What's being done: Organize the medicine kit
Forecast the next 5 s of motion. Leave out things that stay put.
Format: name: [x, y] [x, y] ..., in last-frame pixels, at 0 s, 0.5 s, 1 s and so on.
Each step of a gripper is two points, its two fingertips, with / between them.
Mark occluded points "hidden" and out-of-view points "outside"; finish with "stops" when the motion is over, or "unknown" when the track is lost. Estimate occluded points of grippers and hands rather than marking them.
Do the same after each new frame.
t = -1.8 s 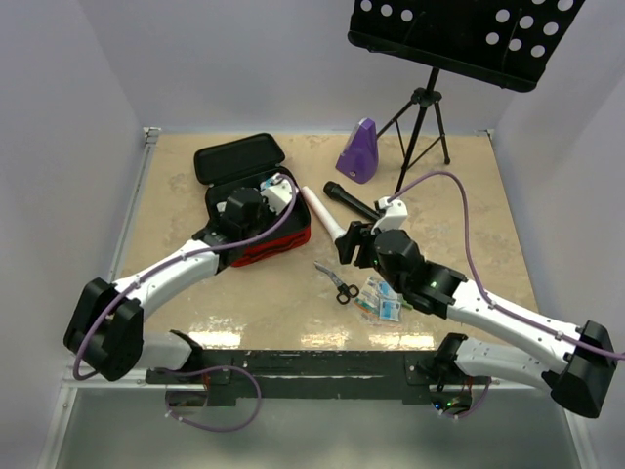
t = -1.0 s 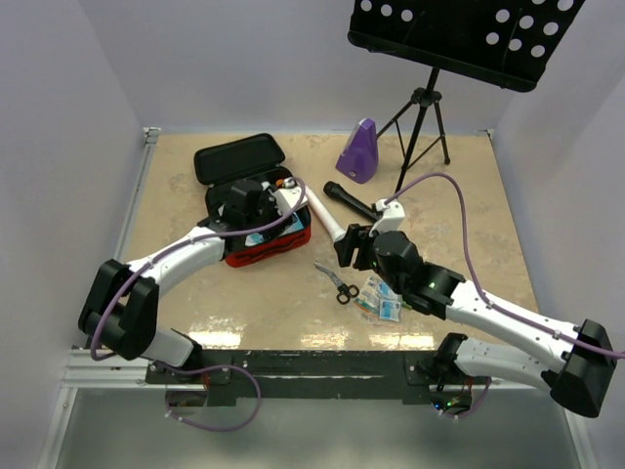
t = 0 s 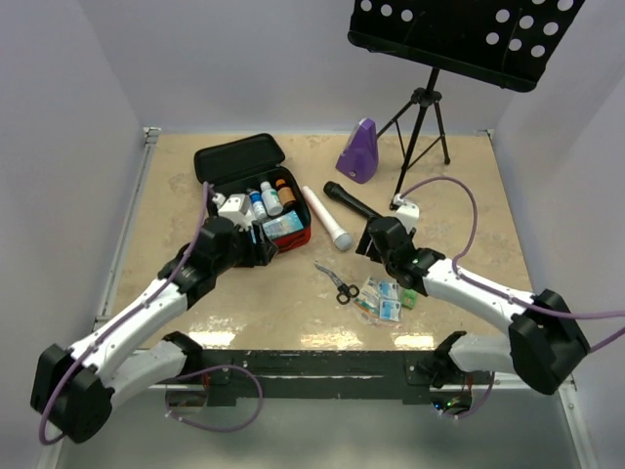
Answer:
pale gauze packet: hidden hidden hidden hidden [342, 222] [280, 212] [251, 231] hidden hidden hidden hidden
robot's left gripper: [259, 246]/[277, 247] [261, 250]/[277, 251] [260, 251]/[275, 251] [260, 251]/[275, 251] [246, 247]/[263, 245] [224, 237]/[242, 233] [223, 240]/[240, 236] stops
robot's right gripper: [361, 241]/[384, 247] [357, 243]/[377, 248] [365, 249]/[369, 250] [365, 255]/[365, 255] [340, 223]/[340, 223] [274, 226]/[274, 226] [267, 232]/[267, 232] [242, 235]/[242, 235] [234, 246]/[234, 246] [222, 249]/[236, 246] [238, 226]/[239, 225]

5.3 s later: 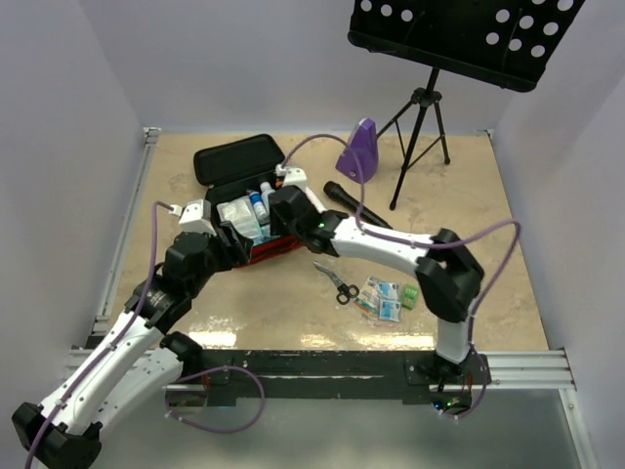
clear bag of blue wipes: [389, 300] [389, 300] [389, 300] [389, 300] [378, 294] [333, 283] [314, 278] [314, 278] [306, 276] [266, 234] [236, 221]
robot's left gripper: [226, 244]/[251, 240] [250, 251]/[271, 250] [263, 264]/[280, 261] [265, 261]/[280, 259] [262, 262]/[278, 259] [251, 260]/[269, 257] [244, 259]/[264, 254] [234, 261]/[255, 256] [231, 262]/[252, 257] [208, 242]/[231, 234] [188, 247]/[211, 236]
robot's right gripper: [271, 220]/[284, 219] [340, 257]/[361, 259] [363, 272]/[383, 276] [368, 285]/[381, 286] [369, 284]/[369, 284] [332, 229]/[332, 229] [310, 256]/[334, 253] [299, 275]/[321, 269] [305, 272]/[312, 270] [266, 218]/[270, 217] [239, 210]/[245, 209]

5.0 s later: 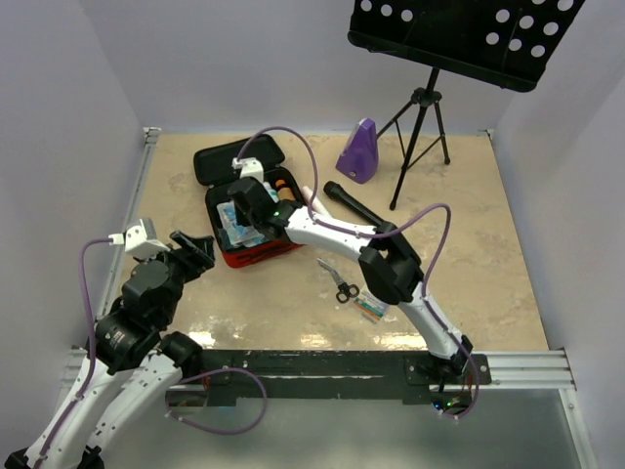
black-handled scissors: [338, 282] [338, 282] [338, 282] [338, 282] [338, 282] [338, 282] [327, 289] stops
robot's left gripper: [188, 247]/[211, 236] [186, 250]/[209, 239] [184, 250]/[208, 239] [192, 252]/[221, 239] [232, 260]/[256, 251] [236, 264]/[259, 256] [237, 267]/[261, 259] stops
robot's right gripper: [239, 210]/[245, 209] [237, 202]/[243, 201] [225, 209]/[245, 207] [269, 194]/[295, 194] [336, 257]/[359, 258] [328, 273]/[347, 271] [309, 288]/[327, 283] [311, 278]/[325, 274] [312, 281]/[325, 276] [315, 278]/[326, 273] [317, 278]/[326, 274]

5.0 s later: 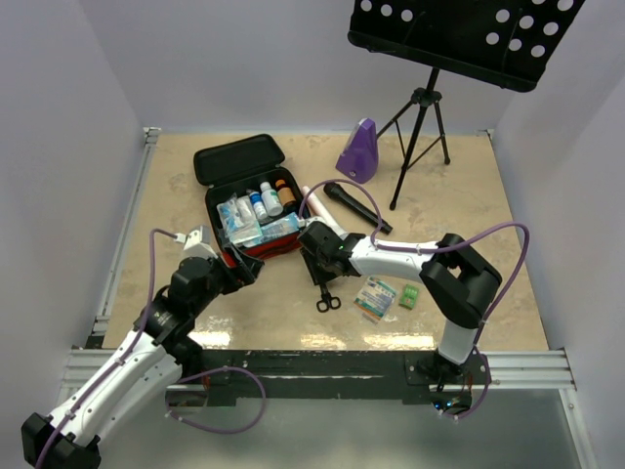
black-handled scissors: [324, 290] [325, 290] [328, 291] [330, 289] [318, 269] [282, 224] [265, 216] [256, 220] stops
robot's left gripper: [239, 270]/[262, 262] [240, 272]/[263, 264] [240, 272]/[263, 264] [240, 271]/[263, 263] [236, 270]/[259, 262] [210, 253]/[235, 242] [203, 257]/[229, 245] [203, 257]/[230, 246] [203, 258]/[230, 246] [212, 259]/[239, 249] [217, 266]/[246, 255]
robot's right gripper: [317, 278]/[326, 274] [320, 279]/[326, 276] [322, 280]/[325, 278] [330, 283]/[333, 281] [316, 256]/[320, 254] [274, 204]/[278, 203] [261, 200]/[264, 199] [250, 207]/[253, 206] [235, 202]/[251, 197] [299, 225]/[316, 222] [318, 237]/[334, 234]

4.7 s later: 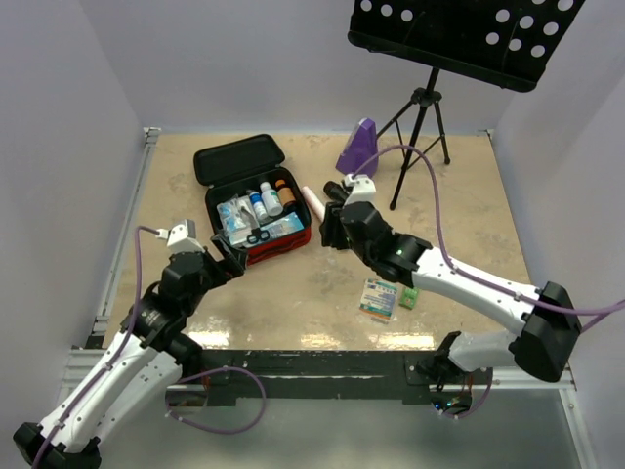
red and black medicine case: [252, 199] [252, 199] [252, 199] [253, 203] [258, 217] [261, 222] stops
long light blue packet: [279, 227] [279, 227] [279, 227] hidden [289, 244] [298, 246] [299, 246] [304, 247] stops
pale gauze packet: [245, 228] [245, 228] [245, 228] [245, 231] [254, 246] [259, 251] [260, 252] [265, 255] hidden [265, 255] [265, 255]
clear bag of blue wipes: [235, 218] [235, 218] [235, 218] [236, 221] [244, 235] [248, 240] [249, 241] [252, 245] stops
black-handled scissors: [253, 224] [253, 224] hidden [254, 229] [266, 242] [271, 247] [272, 248] [277, 250] stops
robot's left gripper: [217, 262]/[245, 252] [216, 263]/[243, 249] [211, 256]/[238, 242] [214, 261]/[241, 246] [214, 265]/[242, 251] [229, 267]/[255, 255] [257, 266]/[277, 257] [288, 274]/[308, 272] [281, 250]/[304, 252] [346, 283]/[371, 297] [392, 282]/[417, 298]
robot's right gripper: [321, 227]/[338, 225] [283, 222]/[300, 219] [252, 235]/[262, 231] [262, 243]/[270, 239] [303, 260]/[312, 257] [365, 233]/[396, 245] [380, 257]/[407, 274] [385, 265]/[411, 286] [380, 206]/[406, 227] [405, 185]/[426, 202] [399, 197]/[418, 204]

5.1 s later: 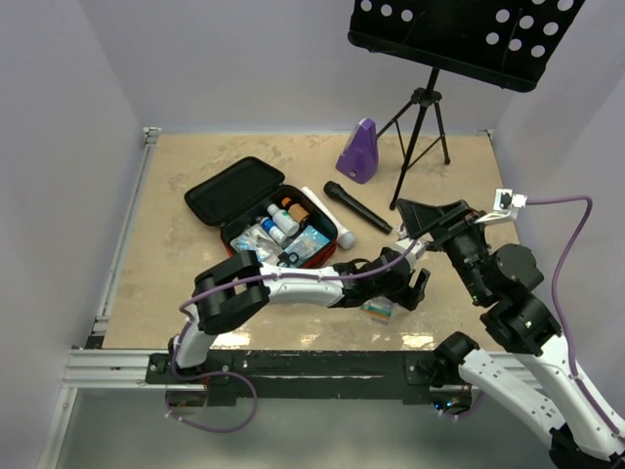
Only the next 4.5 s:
robot's left gripper: [400, 280]/[423, 296] [405, 284]/[425, 298] [405, 285]/[418, 295] [398, 289]/[408, 298] [390, 260]/[403, 268] [309, 219]/[323, 222] [296, 233]/[309, 233] [308, 216]/[320, 219] [305, 213]/[322, 224] [269, 200]/[299, 207]
robot's right gripper: [399, 199]/[418, 205] [399, 204]/[417, 207] [399, 205]/[418, 208] [399, 206]/[418, 209] [406, 195]/[423, 198] [394, 194]/[413, 197] [381, 203]/[402, 207] [373, 209]/[394, 213] [370, 210]/[393, 212] [358, 209]/[382, 212]

